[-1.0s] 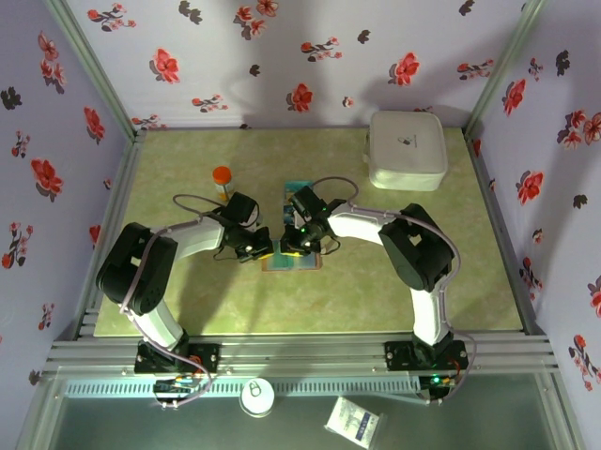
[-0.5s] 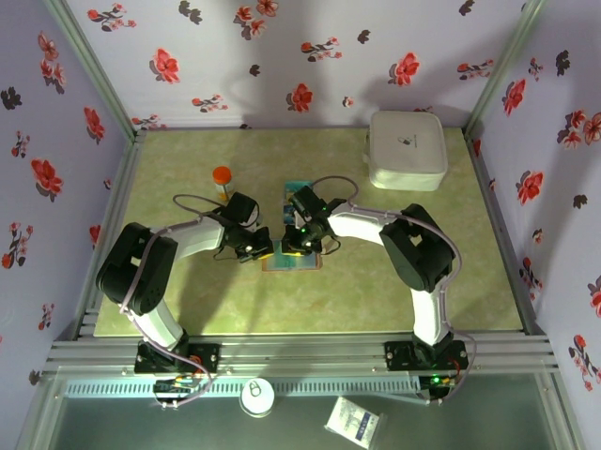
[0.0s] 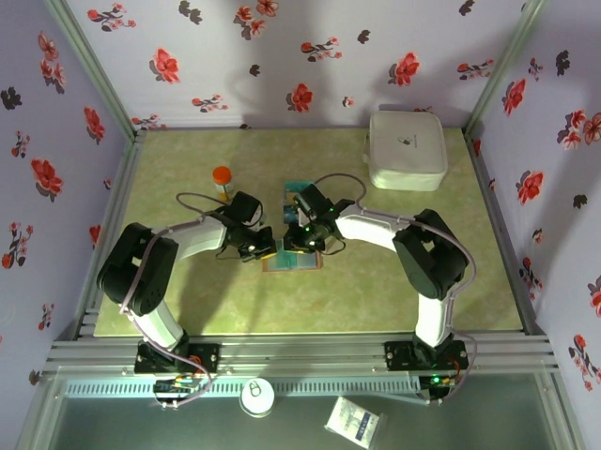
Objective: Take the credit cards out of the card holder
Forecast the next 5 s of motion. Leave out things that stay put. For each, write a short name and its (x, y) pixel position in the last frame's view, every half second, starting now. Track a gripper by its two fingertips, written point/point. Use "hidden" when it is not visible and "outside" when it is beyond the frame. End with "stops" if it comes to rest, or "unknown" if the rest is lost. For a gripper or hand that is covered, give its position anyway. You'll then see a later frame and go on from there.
teal credit card: (286, 254) (286, 254) (286, 254) (286, 254) (286, 254) (287, 254) (293, 250) (301, 241) (310, 228) (316, 204) (308, 183)
robot's left gripper: (275, 253)/(275, 253) (275, 254)/(275, 254) (274, 256)/(275, 256) (274, 256)/(275, 256) (274, 256)/(275, 256) (274, 256)/(274, 255) (274, 255)/(274, 255) (274, 255)/(274, 254) (271, 252)/(271, 252) (258, 256)/(259, 256) (249, 258)/(249, 258)
robot's right gripper: (287, 249)/(293, 250) (292, 251)/(298, 252) (292, 250)/(298, 252) (291, 252)/(297, 253) (289, 253)/(294, 254) (291, 252)/(293, 253) (300, 246)/(301, 246) (304, 240)/(305, 240) (312, 225)/(312, 224) (315, 204)/(315, 203) (311, 181)/(311, 181)

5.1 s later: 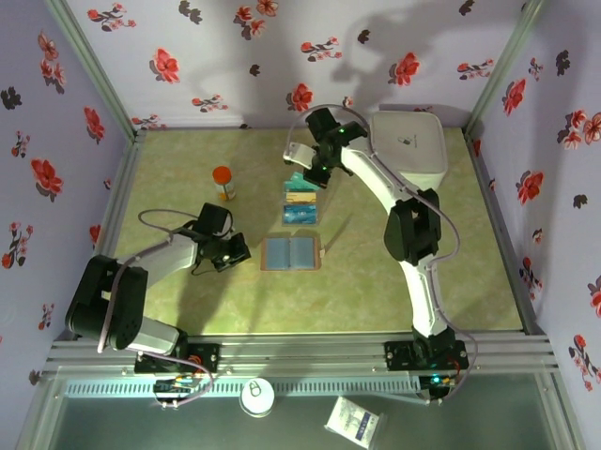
robot's left gripper: (248, 257)/(248, 257) (244, 257)/(244, 257) (245, 257)/(245, 257) (255, 252)/(255, 252) (263, 254)/(263, 254) (263, 255)/(263, 255) (263, 255)/(263, 255) (246, 238)/(254, 234) (193, 227)/(224, 218) (159, 222)/(193, 217) (159, 213)/(191, 208)
robot's right gripper: (308, 179)/(309, 179) (305, 181)/(305, 180) (304, 178)/(306, 173) (303, 190)/(306, 189) (280, 238)/(285, 239) (274, 250)/(279, 251) (278, 251)/(283, 252) (294, 232)/(312, 232) (365, 216)/(399, 216) (404, 216)/(437, 220) (401, 208)/(433, 212)

